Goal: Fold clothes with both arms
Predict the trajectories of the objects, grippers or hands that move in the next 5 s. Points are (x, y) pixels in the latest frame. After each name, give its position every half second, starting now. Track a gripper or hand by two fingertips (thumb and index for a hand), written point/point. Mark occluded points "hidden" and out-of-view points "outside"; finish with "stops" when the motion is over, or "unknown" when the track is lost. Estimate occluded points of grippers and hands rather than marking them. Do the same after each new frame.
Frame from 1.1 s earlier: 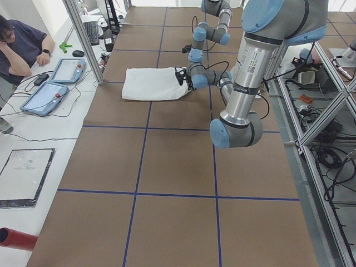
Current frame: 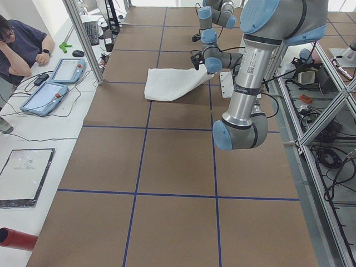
white cloth: (175, 83) (176, 84) (174, 85) (172, 85) (170, 85) (168, 85) (167, 85) (166, 85) stops
hand on the left: (2, 41)/(6, 36) (5, 39)/(10, 33) (7, 37)/(12, 30) stops
robot's left gripper: (211, 73)/(211, 73) (208, 73)/(208, 73) (190, 73)/(190, 72) (176, 77)/(175, 77) (166, 80)/(166, 79) (159, 82)/(159, 81) (154, 85)/(154, 84) (154, 85)/(153, 83) (151, 91)/(146, 81) (143, 104)/(141, 92) (125, 127)/(129, 114)
robot's right gripper: (211, 63)/(211, 63) (201, 63)/(202, 63) (186, 60)/(186, 60) (178, 61)/(178, 61) (168, 64)/(168, 64) (162, 66)/(163, 66) (162, 66)/(162, 66) (160, 67)/(162, 64) (159, 65)/(163, 59) (154, 50)/(157, 44) (153, 24)/(152, 17)

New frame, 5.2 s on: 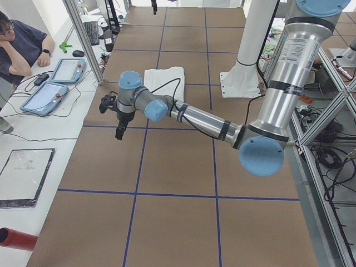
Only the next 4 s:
robot's left gripper: (120, 139)/(126, 125) (118, 150)/(125, 135) (128, 172)/(134, 155) (135, 187)/(142, 170) (144, 195)/(150, 176) stops
robot's right gripper: (156, 15)/(154, 8) (163, 13)/(160, 7) (163, 13)/(163, 6) (167, 5)/(168, 1) (174, 3)/outside (178, 2)/outside stops

